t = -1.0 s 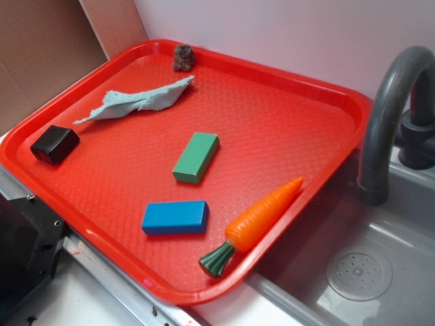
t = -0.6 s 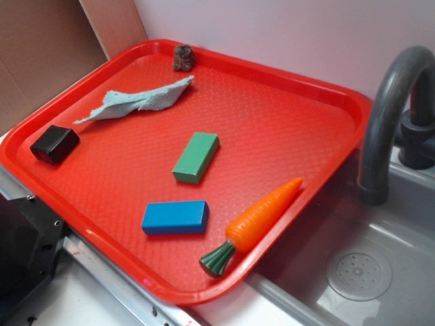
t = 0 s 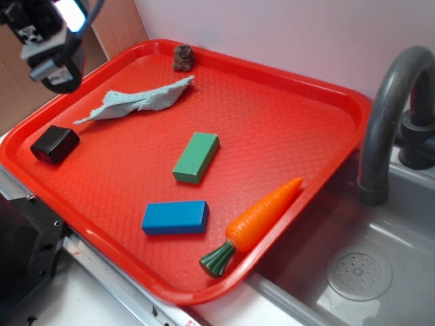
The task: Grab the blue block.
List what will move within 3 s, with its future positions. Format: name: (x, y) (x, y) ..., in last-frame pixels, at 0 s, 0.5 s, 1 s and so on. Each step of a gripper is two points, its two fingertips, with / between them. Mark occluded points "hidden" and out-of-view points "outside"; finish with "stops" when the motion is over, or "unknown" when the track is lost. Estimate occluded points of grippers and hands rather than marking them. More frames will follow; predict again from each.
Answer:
blue block: (175, 217) (175, 217) (175, 217) (175, 218) (173, 221) (174, 219) (154, 112)
robot's right gripper: (86, 33)/(84, 73) (145, 92)/(135, 135) (180, 156)/(171, 204) (189, 200)/(179, 252) (187, 210)/(179, 260) (189, 213)/(184, 249) (158, 104)/(167, 130)

